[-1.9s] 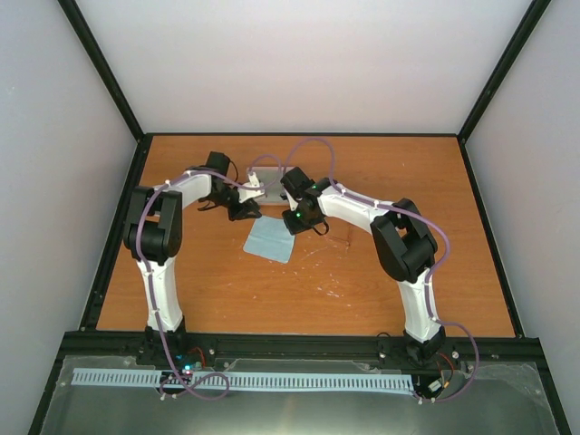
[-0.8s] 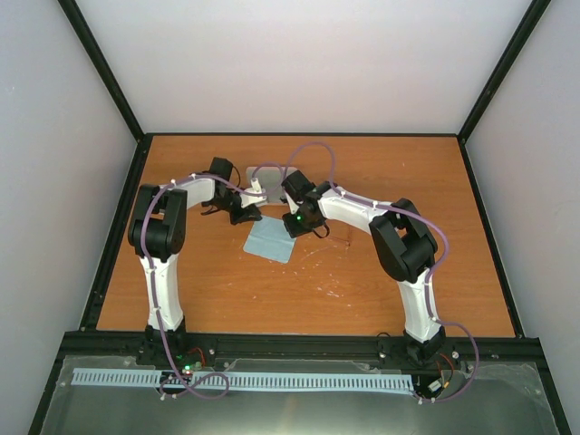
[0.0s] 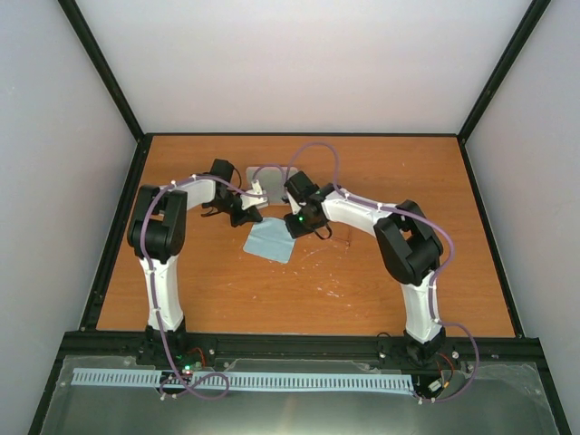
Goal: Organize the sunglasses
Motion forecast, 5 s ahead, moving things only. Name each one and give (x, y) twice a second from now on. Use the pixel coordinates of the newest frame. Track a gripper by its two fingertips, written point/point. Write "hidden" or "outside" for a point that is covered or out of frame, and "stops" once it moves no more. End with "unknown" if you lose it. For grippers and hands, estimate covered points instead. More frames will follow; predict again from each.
light blue cleaning cloth: (270, 240) (270, 241) (269, 242) (269, 246) (268, 249) stops
robot's left gripper: (261, 220)/(261, 220) (261, 216)/(261, 216) (257, 224)/(257, 224) (255, 231)/(255, 231) (252, 237)/(252, 237) (249, 241)/(250, 248) (248, 232)/(248, 233) (245, 239)/(245, 239) (246, 245)/(246, 247) (250, 245)/(250, 245) (249, 241)/(249, 241)
robot's right gripper: (295, 230)/(295, 230) (292, 231)/(293, 230) (292, 236)/(293, 236) (292, 243)/(292, 243) (291, 251)/(291, 251) (286, 257)/(293, 255) (292, 248)/(298, 246) (291, 250)/(298, 247) (290, 248)/(293, 247) stops

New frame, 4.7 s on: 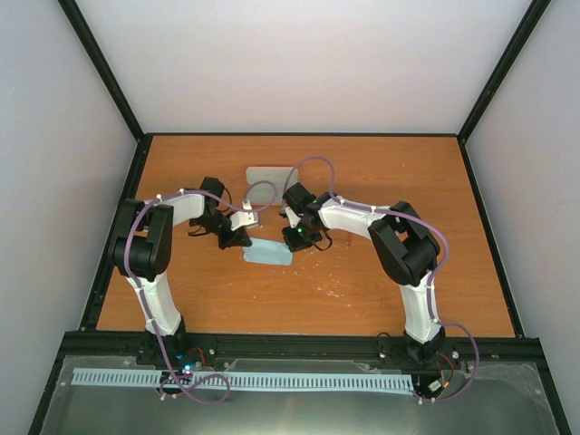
robot's left gripper: (250, 245)/(250, 245) (245, 230)/(245, 230) (243, 234)/(245, 240) (248, 241)/(249, 246) (249, 243)/(249, 246) (251, 245)/(251, 245) (244, 236)/(246, 242) (249, 230)/(251, 238) (251, 236)/(252, 243) (252, 240)/(253, 241) (253, 240)/(253, 240)
robot's right gripper: (291, 248)/(291, 248) (291, 248)/(291, 248) (285, 248)/(294, 245) (287, 247)/(293, 245) (287, 247)/(293, 245) (293, 246)/(293, 246) (289, 243)/(303, 239) (289, 243)/(300, 239) (288, 243)/(299, 240) (287, 245)/(295, 243) (289, 246)/(290, 246)

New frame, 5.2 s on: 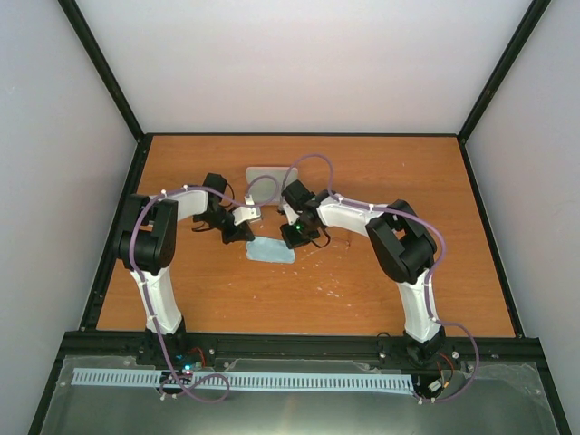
light blue cleaning cloth: (271, 250) (275, 238) (274, 224) (273, 210) (271, 196) (272, 194) (273, 193) (279, 191) stops
robot's left gripper: (253, 239)/(253, 239) (257, 227)/(257, 227) (258, 211)/(258, 211) (252, 189)/(252, 189) (253, 185)/(253, 185) (253, 186)/(253, 186) (253, 186)/(253, 186) (252, 183)/(254, 189) stops
robot's right gripper: (289, 245)/(290, 245) (296, 235)/(296, 235) (292, 213)/(292, 213) (290, 194)/(291, 194) (291, 191)/(292, 191) (291, 186)/(292, 186) (289, 192)/(293, 191) (286, 193)/(302, 188) (296, 181)/(305, 178) (294, 187)/(304, 185) (295, 195)/(300, 193)

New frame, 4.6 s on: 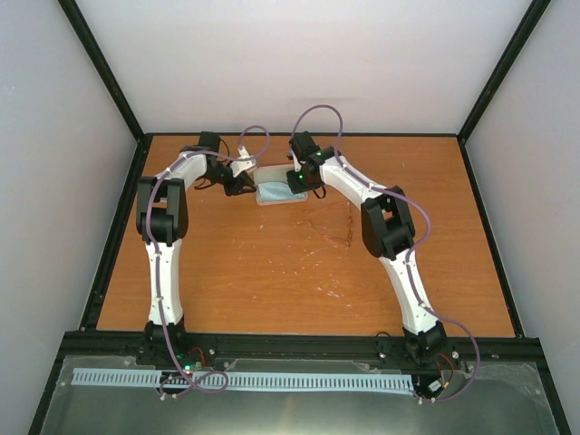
robot's right gripper: (293, 188)/(303, 185) (296, 195)/(300, 194) (300, 193)/(301, 193) (300, 188)/(303, 188) (300, 185)/(308, 183) (299, 182)/(300, 182) (292, 188)/(292, 188) (292, 191)/(292, 191) (298, 188)/(299, 188) (302, 191)/(310, 189) (331, 191)/(350, 191)

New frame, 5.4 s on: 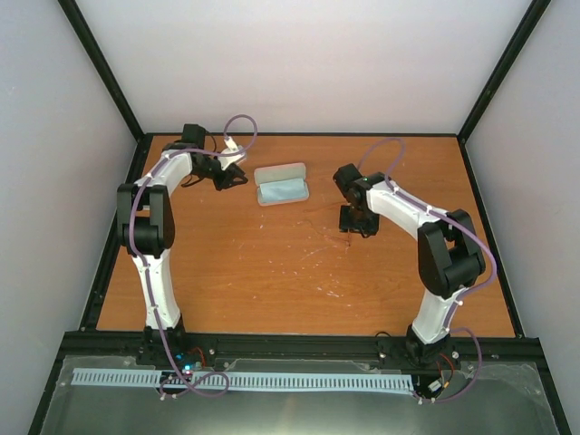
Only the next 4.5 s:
translucent orange-framed sunglasses: (335, 223) (336, 223) (336, 220) (322, 202) (302, 184) (298, 171) (295, 159) (295, 157) (296, 159) (298, 162)
robot's left gripper: (243, 175)/(246, 181) (243, 175)/(246, 181) (243, 175)/(246, 181) (263, 162)/(263, 162) (279, 143)/(279, 144) (293, 141)/(293, 142) (297, 160)/(297, 161) (283, 146)/(284, 150) (266, 142)/(266, 142) (279, 188)/(279, 188)
robot's right gripper: (349, 230)/(366, 231) (344, 225)/(357, 226) (352, 226)/(354, 226) (333, 200)/(334, 200) (303, 190)/(304, 190) (295, 177)/(296, 177) (289, 157)/(290, 157) (298, 169)/(299, 169) (305, 157)/(305, 157) (298, 165)/(299, 166)

